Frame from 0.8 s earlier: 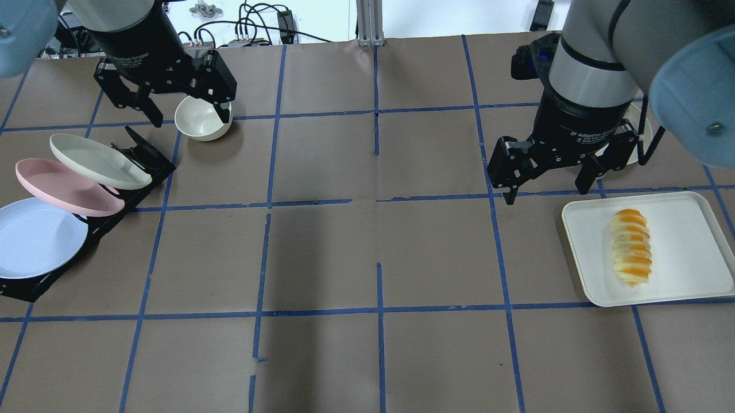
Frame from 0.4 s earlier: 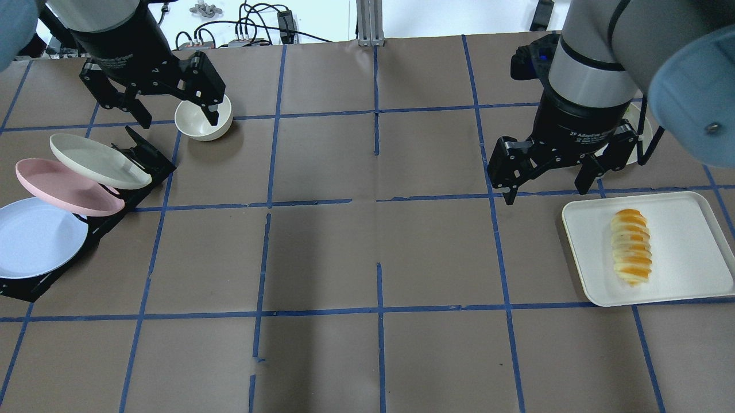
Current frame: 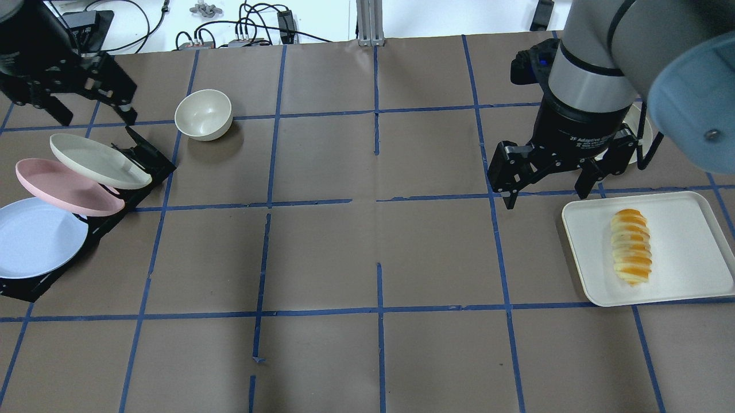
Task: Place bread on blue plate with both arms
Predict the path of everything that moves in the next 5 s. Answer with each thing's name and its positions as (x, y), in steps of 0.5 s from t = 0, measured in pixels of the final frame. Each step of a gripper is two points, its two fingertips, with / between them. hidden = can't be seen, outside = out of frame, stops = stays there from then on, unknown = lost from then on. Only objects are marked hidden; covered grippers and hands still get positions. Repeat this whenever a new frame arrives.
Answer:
blue plate: (33, 237) (33, 237) (33, 237) (33, 237) (33, 237) (33, 237) (33, 237) (20, 233) (3, 226) (8, 211) (90, 179)
golden bread loaf: (630, 247) (630, 247) (630, 247) (630, 247) (630, 247) (630, 247) (630, 247) (630, 246) (627, 241) (628, 225) (643, 209)
robot's left gripper: (66, 122)/(127, 121) outside outside outside outside outside/(0, 224) outside outside outside outside (27, 143)/(29, 144)
robot's right gripper: (510, 203)/(576, 194) (510, 209)/(576, 200) (513, 208)/(577, 197) (577, 194)/(635, 184) (621, 225)/(671, 216) (620, 233)/(667, 229) (621, 250)/(667, 252) (618, 254)/(658, 256) (627, 252)/(635, 253) (625, 234)/(630, 234) (656, 215)/(661, 215)

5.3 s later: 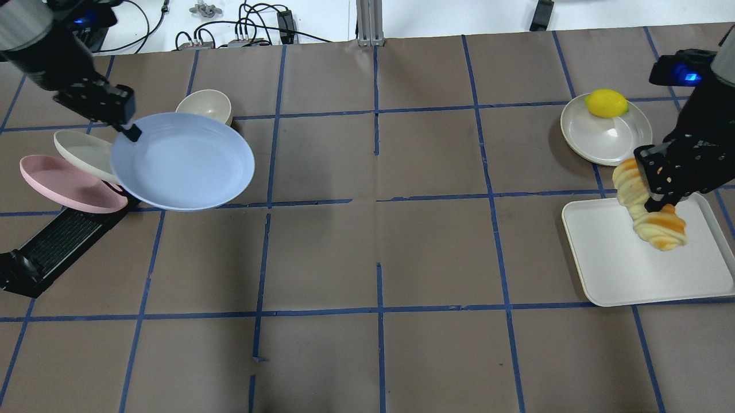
blue plate: (183, 161) (295, 163) (367, 175) (377, 185) (376, 193) stops
golden bread loaf: (649, 204) (615, 207) (612, 208) (612, 209) (611, 210) (603, 208) (518, 195) (431, 183) (399, 184) (394, 191) (388, 199)
robot's left gripper: (132, 137)/(134, 138) (252, 142)/(253, 142) (327, 153)/(329, 154) (343, 168)/(345, 168) (332, 157)/(353, 159) (301, 136)/(340, 138) (266, 119)/(310, 120) (244, 103)/(291, 106) (217, 97)/(268, 99) (170, 107)/(227, 107) (160, 122)/(218, 123)
robot's right gripper: (651, 212)/(657, 212) (614, 214)/(620, 214) (613, 213)/(619, 213) (613, 215)/(619, 215) (613, 216)/(619, 216) (609, 216)/(615, 216) (523, 198)/(528, 198) (426, 184)/(430, 184) (382, 169)/(386, 169) (381, 187)/(390, 186) (381, 194)/(393, 194)

